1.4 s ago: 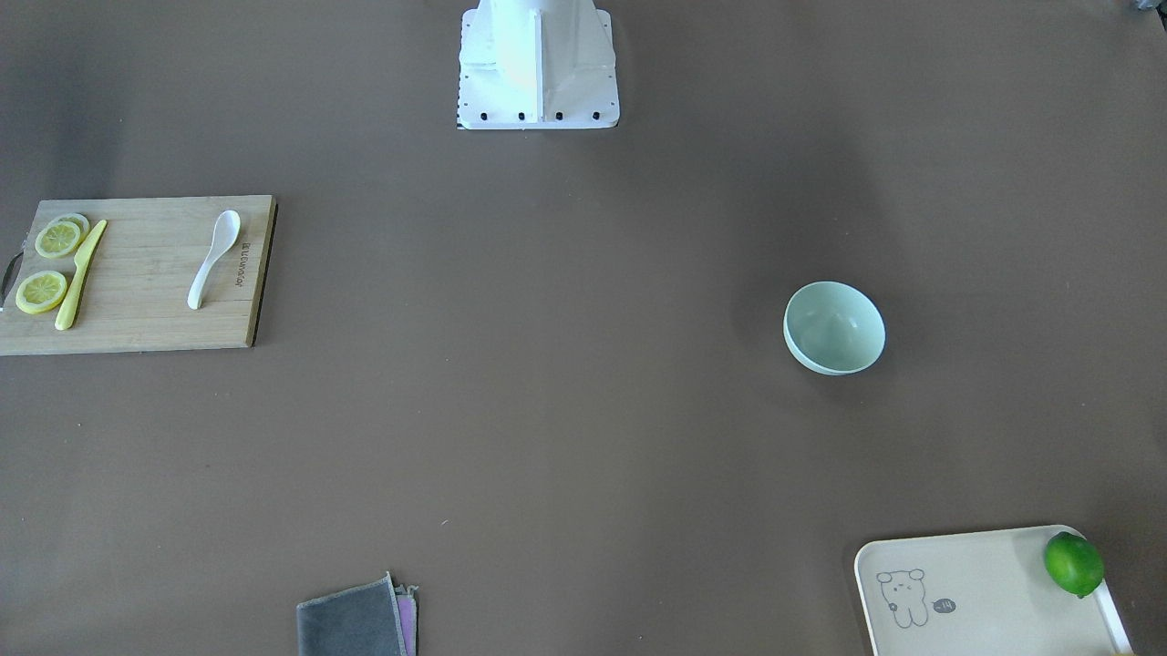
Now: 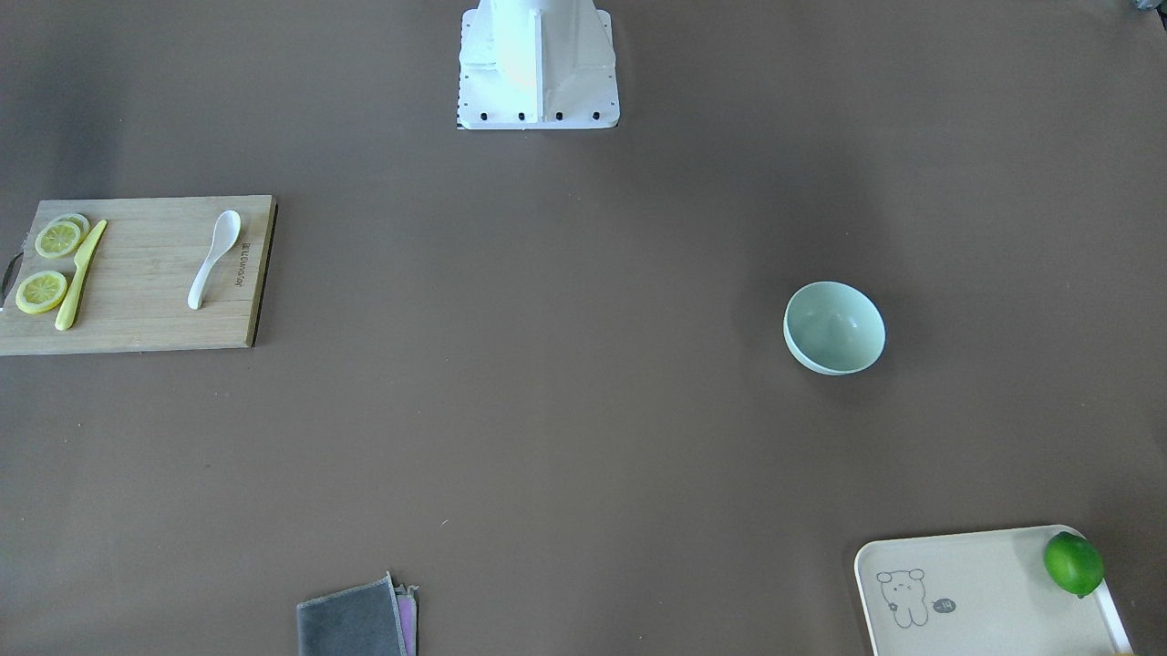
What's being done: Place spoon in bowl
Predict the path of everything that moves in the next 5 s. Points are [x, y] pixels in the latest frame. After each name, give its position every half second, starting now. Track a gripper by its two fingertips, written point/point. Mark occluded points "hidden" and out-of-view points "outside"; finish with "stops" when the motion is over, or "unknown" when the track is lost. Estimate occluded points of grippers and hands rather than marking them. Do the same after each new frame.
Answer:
pale green bowl: [835, 328] [835, 328] [835, 328] [835, 328] [817, 320] [788, 312] [666, 294] [568, 281] stops
robot's left gripper: outside [1124, 328]/[1052, 296] [981, 342]/[917, 321] [919, 354]/[864, 336] [882, 348]/[858, 339] [828, 337]/[825, 336] [690, 312]/[687, 311] [612, 301]/[609, 301] [611, 304]/[594, 299] [785, 322]/[715, 299] [1088, 341]/[1005, 309]

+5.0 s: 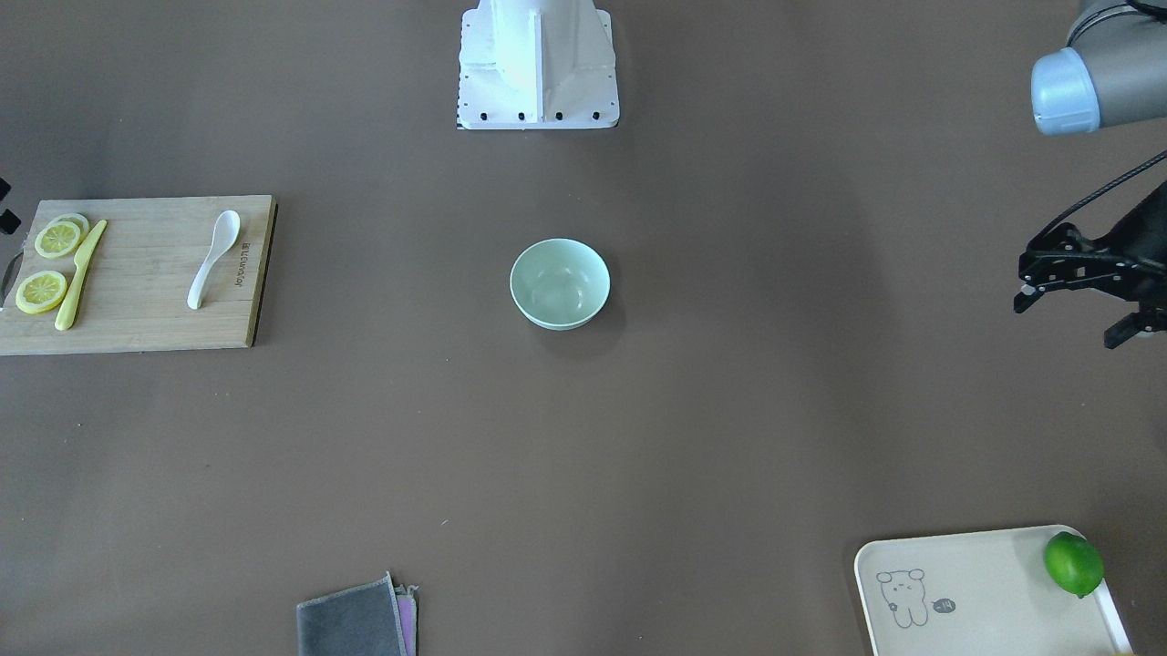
white spoon: [215, 255] [215, 255] [215, 255] [215, 255] [215, 255] [218, 257] [281, 264] [389, 273] [497, 282] [543, 292] [543, 297]
robot's left gripper: [1098, 341]/[1014, 309] [1149, 333]/[1065, 303] stops
robot's right gripper: [6, 230]/outside [151, 258]/[86, 250] [217, 260]/[164, 252] [238, 279]/[201, 274] [232, 281]/[197, 276] [219, 280]/[210, 278] [242, 270]/[237, 270] [363, 275]/[358, 273] [497, 304]/[493, 301] [537, 296]/[533, 293] [540, 295]/[514, 278]

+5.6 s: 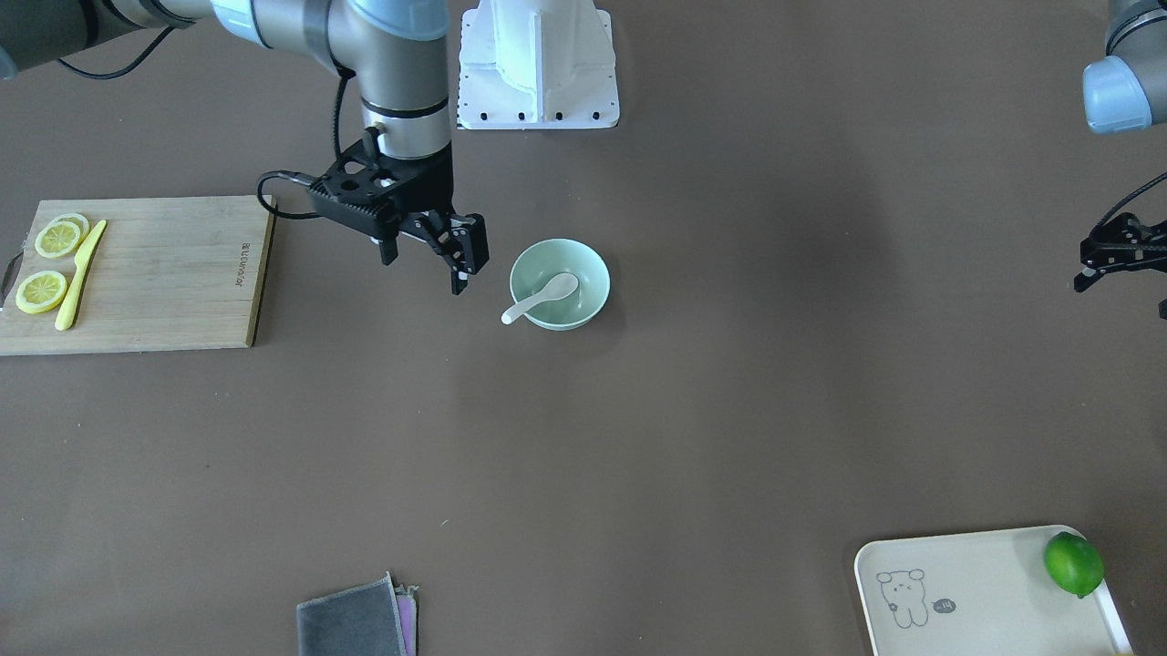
robot's left gripper: [1160, 312]/[1081, 288] outside/[1160, 257] outside outside stops
robot's right gripper: [464, 287]/[400, 262] [291, 294]/[209, 280] [27, 275]/outside outside outside outside outside outside outside stops

